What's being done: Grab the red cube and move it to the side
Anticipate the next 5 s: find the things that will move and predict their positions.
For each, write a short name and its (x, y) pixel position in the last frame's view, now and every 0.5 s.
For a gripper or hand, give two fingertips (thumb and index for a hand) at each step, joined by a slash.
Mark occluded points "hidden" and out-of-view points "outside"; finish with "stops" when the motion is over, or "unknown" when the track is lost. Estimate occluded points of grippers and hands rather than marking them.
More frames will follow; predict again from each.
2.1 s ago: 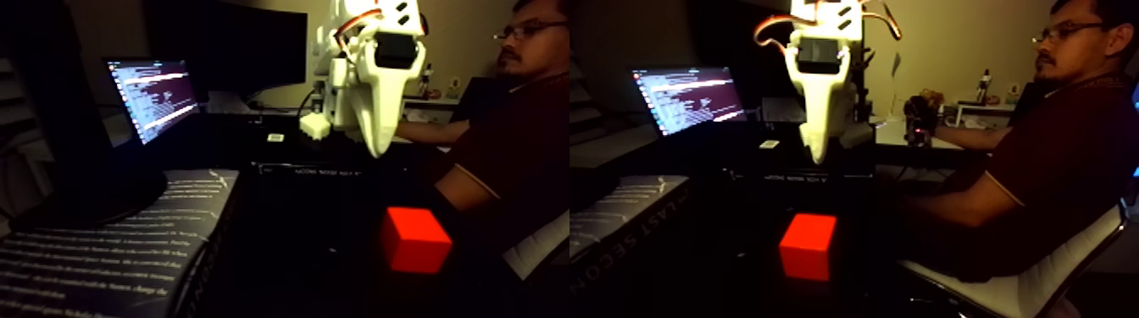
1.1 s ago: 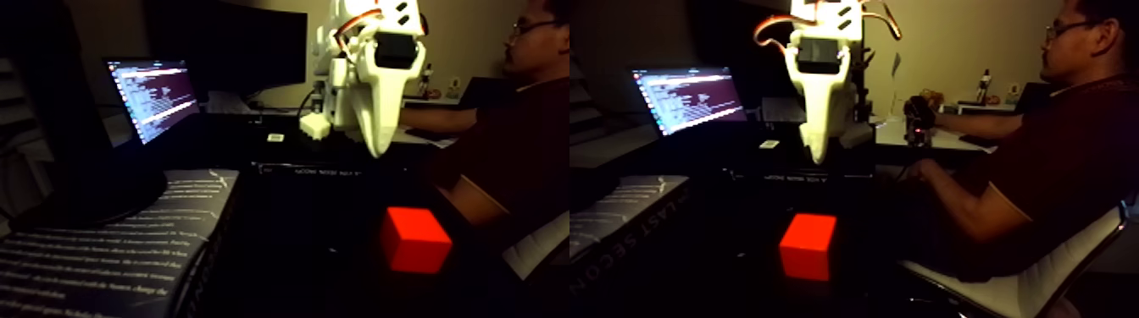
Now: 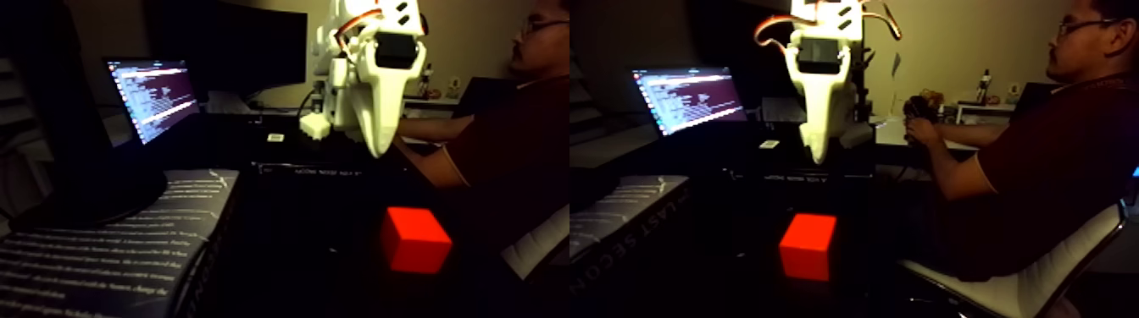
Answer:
white gripper: (379, 156)/(372, 151) (379, 156)/(372, 153) (379, 155)/(372, 154) (386, 131)/(377, 133) (383, 135)/(374, 133) (363, 160)/(354, 156) (354, 172)/(347, 167) (354, 172)/(347, 167) (351, 172)/(344, 167) (359, 172)/(352, 167) (383, 191)/(362, 179)
hand on the right: (917, 119)/(906, 123) (917, 119)/(906, 123) (917, 119)/(906, 123) (918, 105)/(908, 110) (917, 94)/(906, 98) stops

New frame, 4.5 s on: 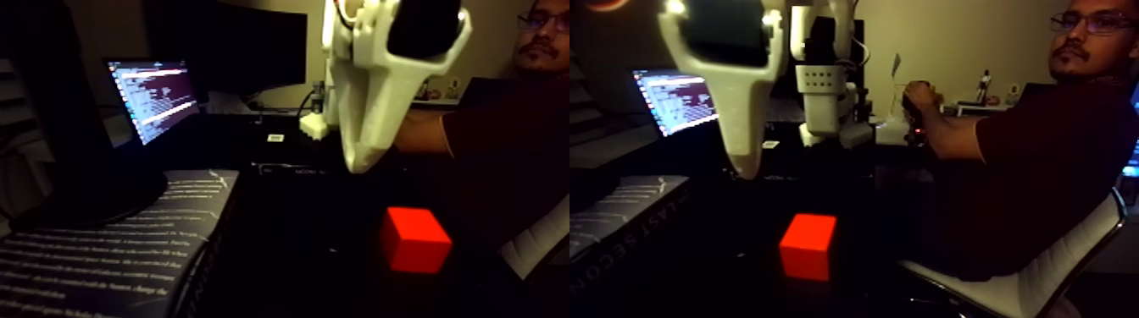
white gripper: (359, 172)/(352, 167) (383, 191)/(362, 179) (407, 209)/(372, 191) (428, 221)/(376, 195) (421, 227)/(372, 197) (402, 233)/(365, 200) (409, 235)/(360, 194) (422, 236)/(357, 186) (427, 229)/(354, 178) (422, 231)/(356, 176) (368, 240)/(333, 176)

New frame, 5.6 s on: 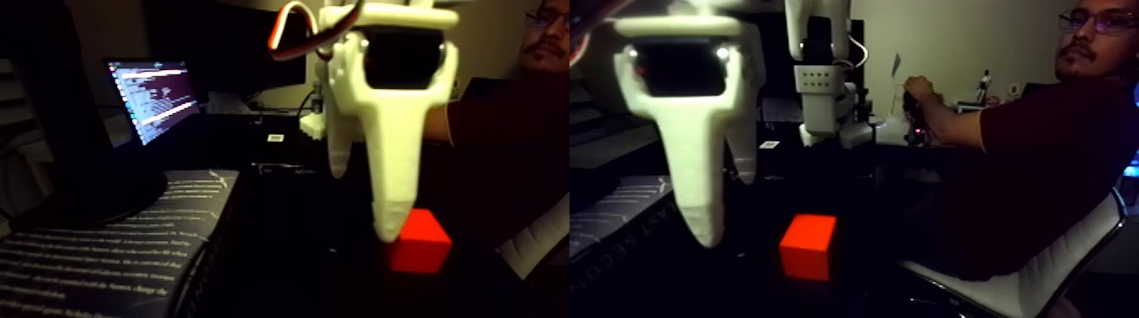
white gripper: (388, 242)/(338, 178) (456, 245)/(376, 179) (450, 253)/(382, 183) (451, 265)/(389, 189) (456, 280)/(395, 197) (453, 294)/(395, 206) (452, 297)/(395, 211) (446, 307)/(395, 221) (435, 296)/(395, 224) (422, 278)/(395, 224) (415, 263)/(395, 220)

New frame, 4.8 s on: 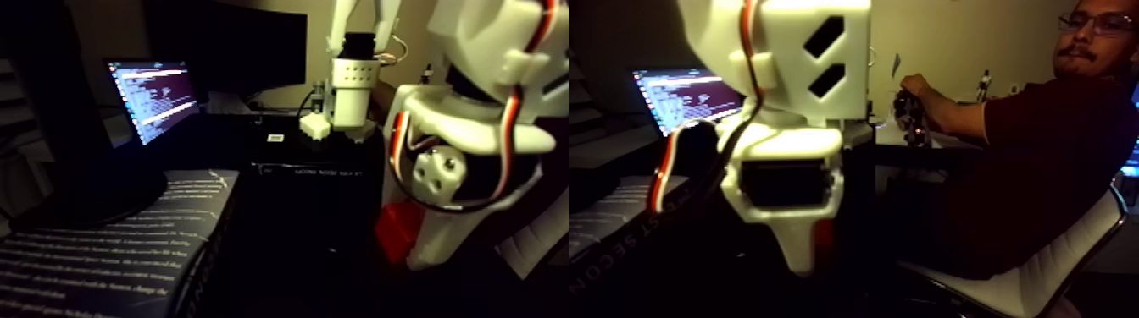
red cube: (408, 233) (408, 219) (420, 163) (402, 127) (304, 124) (214, 96) (181, 151) (165, 160) (178, 175) (179, 182) (167, 187)
white gripper: (415, 268)/(395, 224) (415, 254)/(395, 213) (438, 197)/(402, 158) (416, 160)/(384, 129) (297, 151)/(308, 124) (193, 125)/(225, 103) (153, 181)/(195, 145) (138, 187)/(180, 155) (157, 204)/(190, 172) (161, 213)/(190, 178) (150, 227)/(189, 181)

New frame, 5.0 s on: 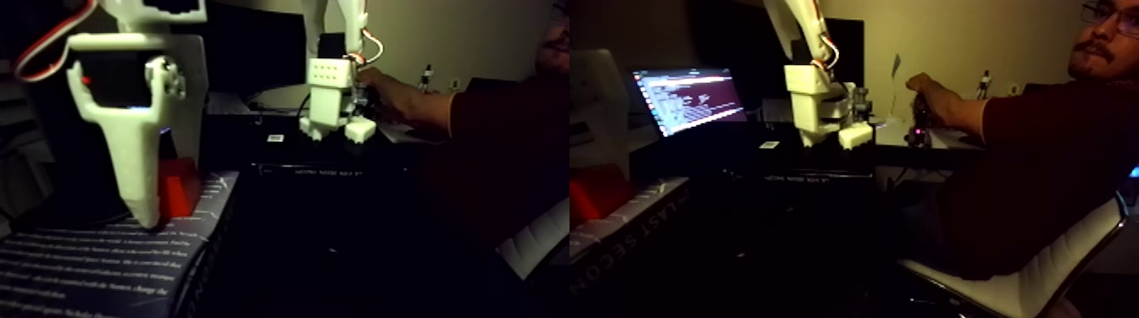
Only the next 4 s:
white gripper: (150, 227)/(189, 181) (148, 231)/(189, 181) (176, 165)/(203, 131) (324, 132)/(300, 125) (389, 138)/(364, 140) (387, 154)/(378, 152) (377, 160)/(372, 155) stops
hand on the left: outside outside outside (925, 91)/(913, 85) (928, 98)/(915, 94) (930, 104)/(918, 101) (931, 107)/(920, 105) stops
hand on the right: (917, 87)/(906, 87) (917, 87)/(906, 87) (915, 85)/(904, 85) (916, 89)/(905, 92) (919, 98)/(908, 103) (919, 108)/(908, 113) (917, 115)/(906, 121) (901, 135)/(889, 141) (888, 151)/(876, 156)

